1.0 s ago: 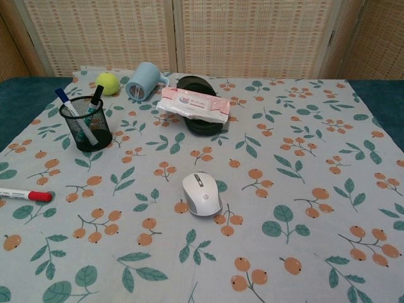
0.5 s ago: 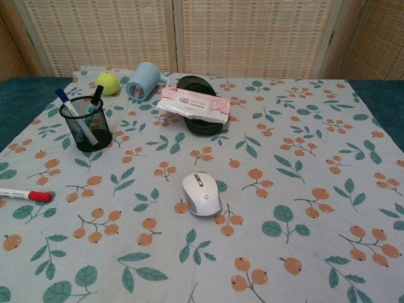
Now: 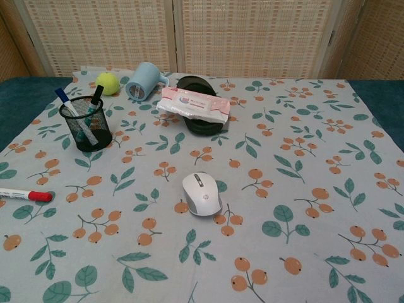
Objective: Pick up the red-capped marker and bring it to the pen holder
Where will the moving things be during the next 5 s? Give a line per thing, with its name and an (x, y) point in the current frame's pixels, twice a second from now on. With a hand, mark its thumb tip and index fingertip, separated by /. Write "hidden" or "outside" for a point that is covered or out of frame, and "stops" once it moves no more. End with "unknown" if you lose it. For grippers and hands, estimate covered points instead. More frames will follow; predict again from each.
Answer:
red-capped marker: (15, 194) (15, 194) (15, 194) (15, 194) (14, 195) (12, 200) (10, 197) (5, 148) hidden (72, 34) (81, 48)
black robot hand: outside outside outside (23, 201)/(45, 172) (29, 207)/(45, 186) (30, 206)/(36, 194) (27, 203)/(31, 194) (10, 155)/(14, 144) outside (66, 5)/(69, 2) (76, 23)/(78, 21)

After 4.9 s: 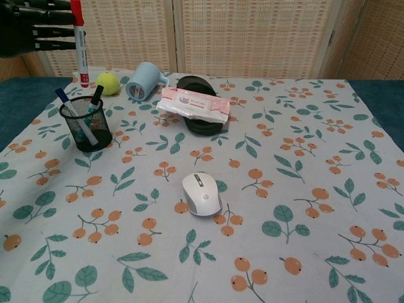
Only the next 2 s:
red-capped marker: (80, 44) (85, 63) (93, 106) (92, 111) (92, 111)
black robot hand: (74, 19)/(77, 16) (81, 42)/(84, 40) (82, 55)/(86, 35) (67, 50)/(69, 27) (24, 29)/(8, 8)

